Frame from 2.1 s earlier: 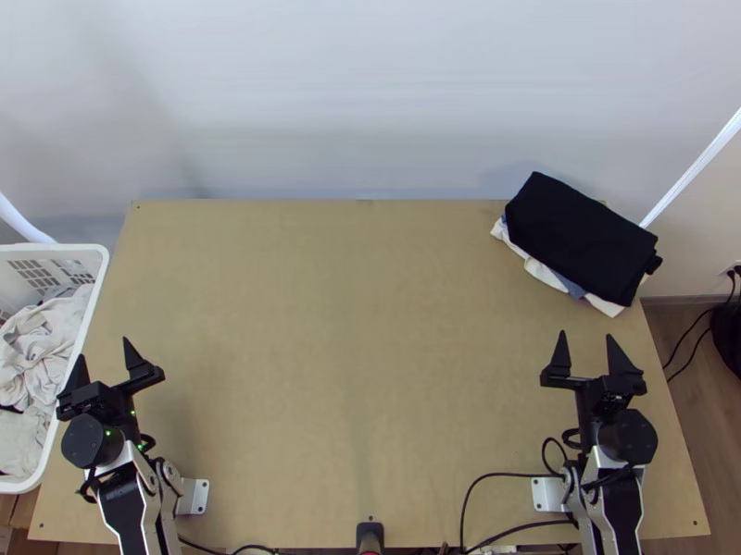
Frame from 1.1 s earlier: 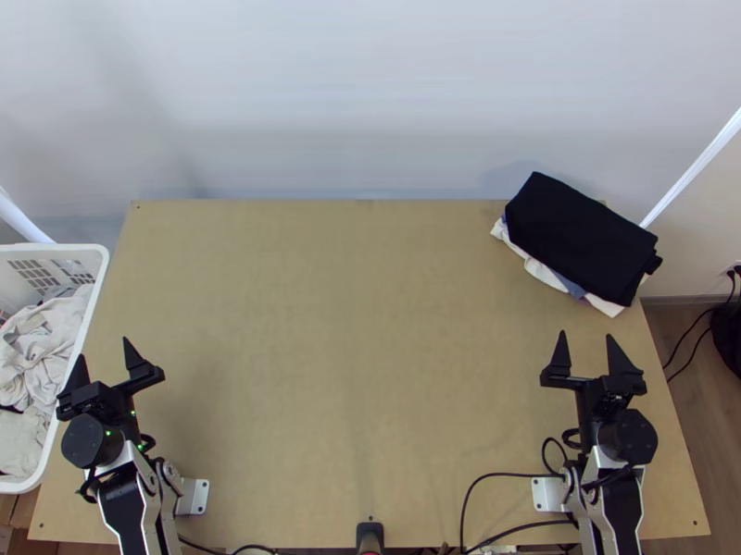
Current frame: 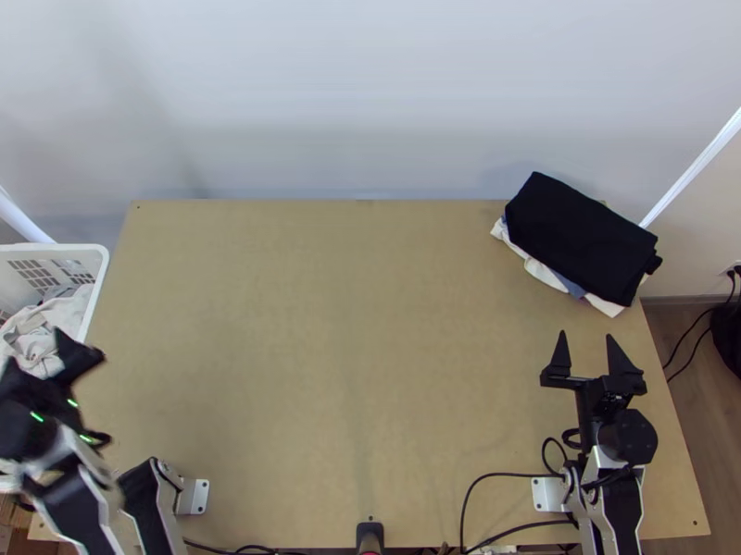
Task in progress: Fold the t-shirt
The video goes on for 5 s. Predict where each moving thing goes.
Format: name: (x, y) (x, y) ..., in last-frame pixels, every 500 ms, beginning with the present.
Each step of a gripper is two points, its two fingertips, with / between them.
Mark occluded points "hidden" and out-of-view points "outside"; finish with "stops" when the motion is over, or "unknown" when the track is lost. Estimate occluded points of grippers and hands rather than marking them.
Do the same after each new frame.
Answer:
white t-shirt: (37, 349) (37, 349) (37, 349) (37, 349) (36, 346) (44, 330) (71, 299) (98, 268) (155, 304) (247, 321) (301, 332)
robot's left gripper: (37, 336)/(37, 336) outside outside outside outside outside outside (122, 172)/(122, 172) (302, 263)/(302, 263) (426, 320)/(426, 320) (499, 333)/(499, 333)

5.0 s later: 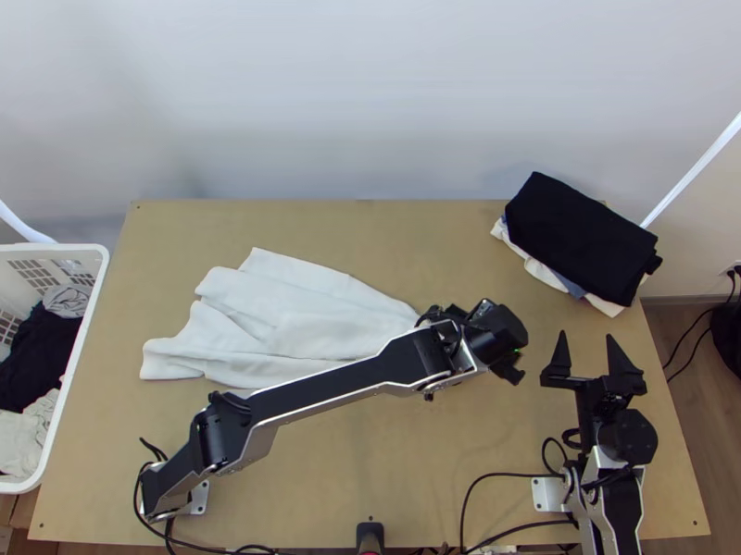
robot's left gripper: (499, 333)/(499, 333) (435, 239)/(435, 239) (273, 200)/(273, 200) (178, 250)/(178, 250) (161, 261)/(161, 261) (164, 270)/(164, 270) (149, 278)/(149, 278) (147, 283)/(147, 283) (149, 283)/(149, 283) (141, 286)/(141, 286) (151, 303)/(151, 303)
robot's right gripper: (587, 331)/(587, 331) (587, 331)/(587, 331) (587, 331)/(587, 331) (557, 332)/(557, 332) (539, 336)/(539, 336) (481, 333)/(481, 333) (419, 347)/(419, 347) (406, 350)/(406, 350) (393, 339)/(393, 339) (401, 340)/(401, 340) (442, 295)/(442, 295)

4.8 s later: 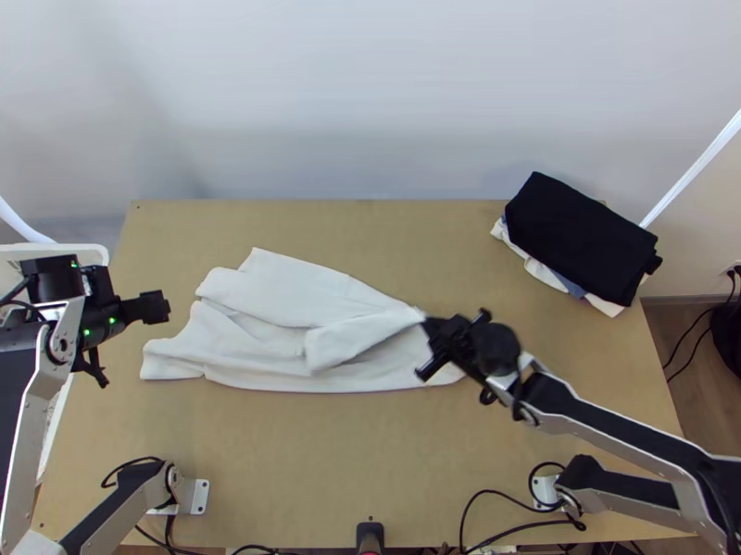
white t-shirt: (304, 332) (310, 331) (311, 331) (311, 331) (311, 331) (311, 331) (311, 331) (311, 331) (313, 331) (319, 309) (320, 263)
robot's left gripper: (144, 301)/(144, 301) (177, 297)/(177, 297) (204, 288)/(204, 288) (203, 292)/(203, 292) (208, 292)/(208, 292) (222, 287)/(222, 287) (224, 284)/(224, 284) (220, 282)/(220, 282) (225, 286)/(225, 286) (211, 275)/(211, 275) (126, 175)/(163, 158)
robot's right gripper: (419, 311)/(419, 311) (459, 295)/(459, 295) (460, 295)/(460, 295) (462, 294)/(462, 294) (463, 295)/(463, 295) (464, 295)/(464, 295) (463, 296)/(463, 296) (463, 296)/(463, 296) (467, 295)/(467, 295) (486, 277)/(486, 277) (530, 198)/(530, 198)

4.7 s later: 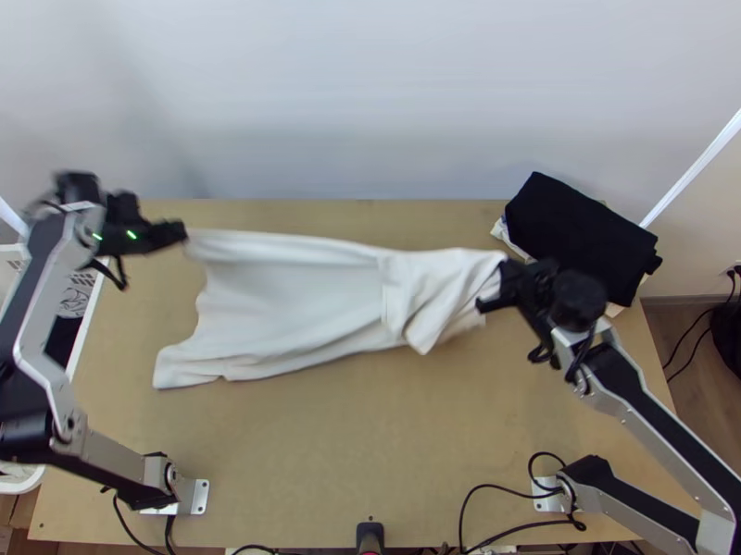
white t-shirt: (322, 301) (319, 238) (315, 175) (317, 146) (339, 253) (362, 360) (365, 392) (357, 373) (348, 355) (344, 340) (342, 326)
robot's left gripper: (188, 234)/(188, 234) (88, 143)/(125, 119) outside/(21, 47) outside outside outside/(18, 217) (152, 322)/(158, 319) (162, 294)/(192, 273) (169, 251)/(197, 231) (175, 224)/(202, 203) (175, 217)/(202, 194)
robot's right gripper: (501, 251)/(501, 251) (560, 143)/(560, 143) (643, 5)/(643, 5) outside outside outside (540, 293)/(540, 293) (500, 263)/(500, 263) (477, 213)/(477, 213) (466, 185)/(466, 185) (467, 183)/(467, 183)

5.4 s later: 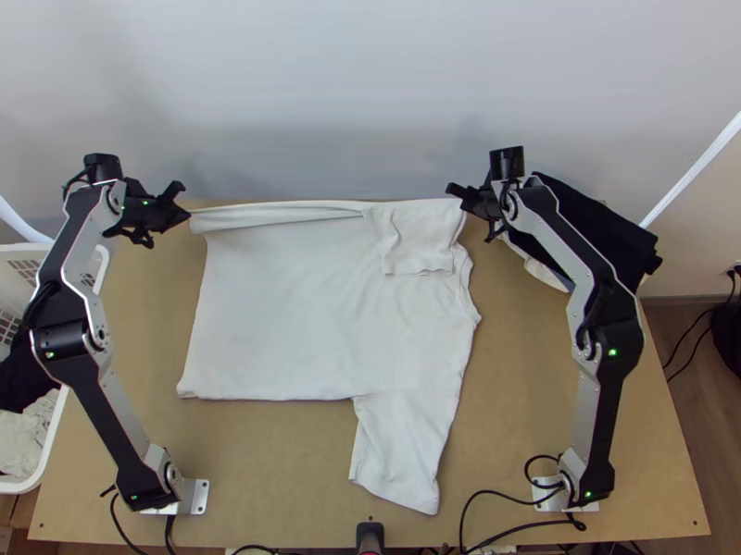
white t-shirt: (342, 323) (342, 332) (343, 348) (343, 349) (343, 349) (343, 349) (343, 349) (343, 349) (344, 348) (345, 347) (350, 336)
robot's left gripper: (178, 226)/(202, 199) (174, 255)/(197, 229) (178, 270)/(199, 251) (176, 269)/(176, 269) (155, 283)/(155, 283) (173, 345)/(173, 345) (169, 351)/(169, 351) (165, 382)/(165, 382) (183, 393)/(183, 393) (186, 379)/(186, 379) (182, 351)/(182, 351)
robot's right gripper: (468, 199)/(468, 199) (473, 219)/(473, 219) (471, 254)/(471, 254) (478, 277)/(478, 277) (483, 348)/(483, 348) (469, 420)/(469, 420) (449, 418)/(449, 418) (440, 406)/(440, 406) (440, 406)/(440, 406) (446, 392)/(446, 392) (453, 368)/(453, 368)

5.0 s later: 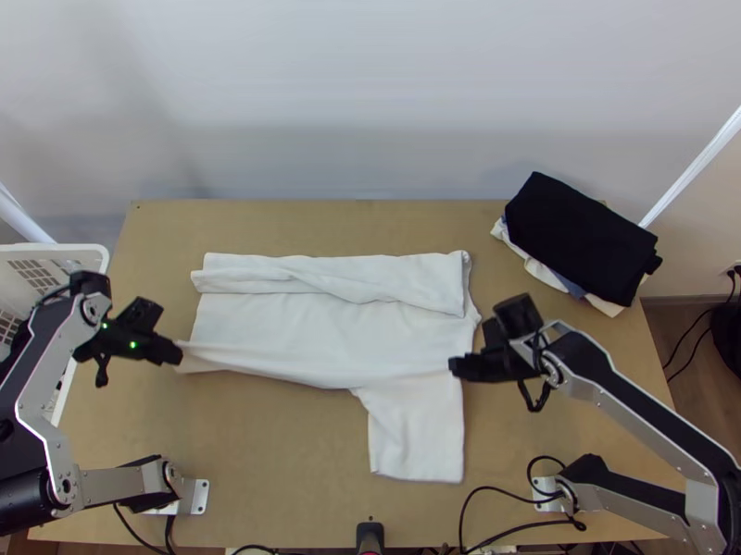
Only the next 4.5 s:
white t-shirt: (350, 336) (343, 309) (341, 301) (340, 294) (339, 289) (339, 288) (339, 288) (330, 288) (307, 288) (277, 289)
robot's left gripper: (182, 351)/(182, 351) (179, 301)/(179, 301) (187, 261)/(187, 261) (198, 258)/(198, 258) (209, 249)/(209, 249) (196, 242)/(196, 242) (188, 272)/(188, 272) (223, 281)/(223, 281) (220, 267)/(220, 267) (148, 272)/(148, 272)
robot's right gripper: (453, 368)/(453, 368) (454, 313)/(454, 313) (453, 270)/(453, 270) (444, 247)/(444, 247) (441, 238)/(441, 238) (447, 240)/(447, 240) (475, 173)/(475, 173) (483, 139)/(483, 139) stops

